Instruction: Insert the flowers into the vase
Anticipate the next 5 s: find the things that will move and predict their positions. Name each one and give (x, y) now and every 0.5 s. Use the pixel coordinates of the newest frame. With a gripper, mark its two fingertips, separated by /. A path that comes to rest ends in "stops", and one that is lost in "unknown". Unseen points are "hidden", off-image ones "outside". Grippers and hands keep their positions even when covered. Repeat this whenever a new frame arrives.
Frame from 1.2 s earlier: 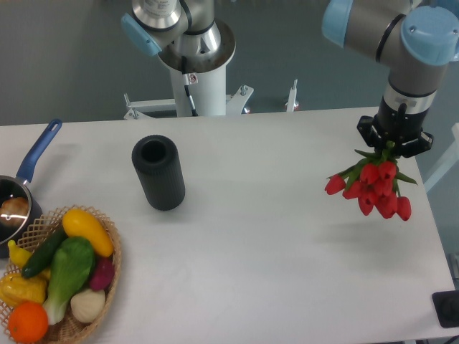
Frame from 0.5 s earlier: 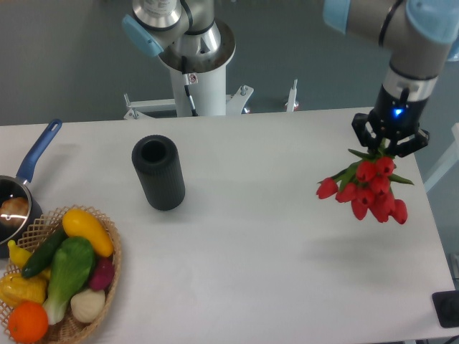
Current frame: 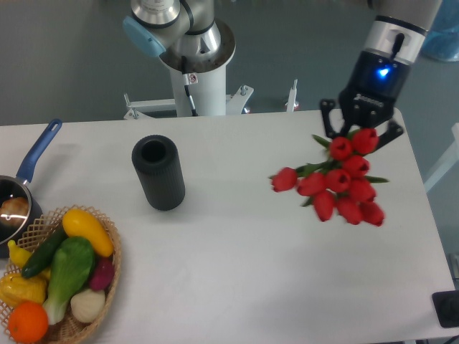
red tulip bouquet: (339, 180) (261, 156) (213, 110) (188, 99) (163, 89) (144, 83) (142, 92) (142, 104) (141, 118) (140, 131) (138, 141)
gripper: (342, 165)/(342, 165) (265, 161)/(265, 161) (211, 121)/(211, 121) (167, 90)/(167, 90) (149, 83)/(149, 83) (151, 98)/(151, 98) (148, 104)/(148, 104) (148, 113)/(148, 113) (148, 128)/(148, 128) (145, 137)/(145, 137) (144, 145)/(143, 143)

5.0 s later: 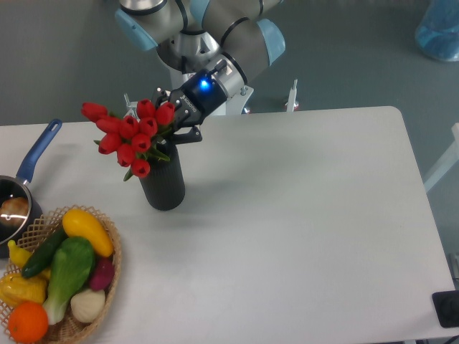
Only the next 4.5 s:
red tulip bouquet: (138, 141) (140, 148) (142, 143) (145, 139) (148, 135) (145, 129) stops
gripper: (144, 145)/(143, 143) (149, 152)/(145, 148) (169, 161)/(141, 129) (172, 163)/(144, 131) (174, 156)/(146, 125) (182, 142)/(152, 112) (186, 128)/(154, 97) (224, 106)/(189, 80) (312, 101)/(270, 85) (402, 128)/(359, 115)

